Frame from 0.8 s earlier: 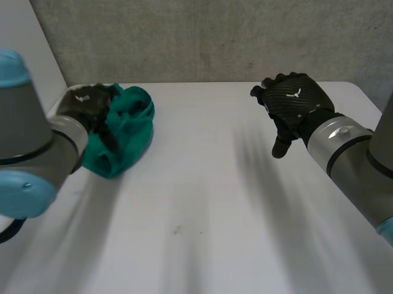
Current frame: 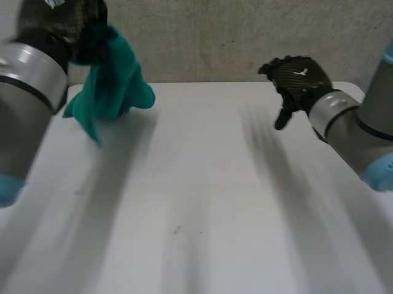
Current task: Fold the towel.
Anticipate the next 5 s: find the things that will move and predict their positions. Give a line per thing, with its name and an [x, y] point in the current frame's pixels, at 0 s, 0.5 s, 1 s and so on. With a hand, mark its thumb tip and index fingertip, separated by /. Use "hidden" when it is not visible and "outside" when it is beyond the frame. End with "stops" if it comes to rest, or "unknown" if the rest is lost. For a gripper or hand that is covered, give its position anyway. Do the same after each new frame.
green towel: [111, 81] [151, 75] [204, 89] [212, 190] [213, 190] [220, 188] [229, 186] [232, 178] [209, 57] [198, 129] [196, 162]
left robot hand: [103, 57]/[114, 35] [96, 41]/[102, 27] [112, 64]/[111, 53] [129, 194]/[142, 138] [142, 201]/[157, 156] [140, 184]/[152, 153] [135, 161]/[142, 145] [130, 156]/[137, 143] outside [125, 204]/[131, 171] [119, 180]/[128, 147]
right robot hand: [279, 127]/[260, 71] [274, 78]/[266, 44] [271, 70]/[265, 52] [252, 199]/[224, 153] [268, 191]/[229, 160] [260, 184]/[225, 157] [247, 178]/[219, 152] [253, 146]/[239, 132] outside [282, 180]/[273, 165] [281, 192]/[271, 176]

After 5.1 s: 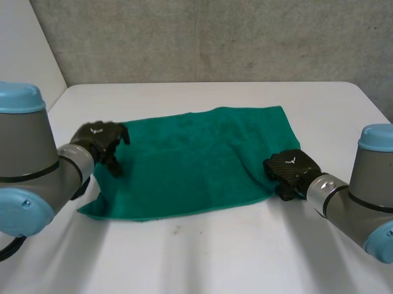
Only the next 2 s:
green towel: [195, 164] [195, 164] [198, 154] stops
left robot hand: [118, 175]/[127, 142] [106, 223]/[114, 190] [92, 188]/[96, 176] [88, 182]/[91, 168] [84, 179]/[88, 167]
right robot hand: [281, 195]/[271, 178] [283, 195]/[273, 178] [286, 190]/[276, 175] [312, 205]/[302, 170] [298, 189]/[295, 177]

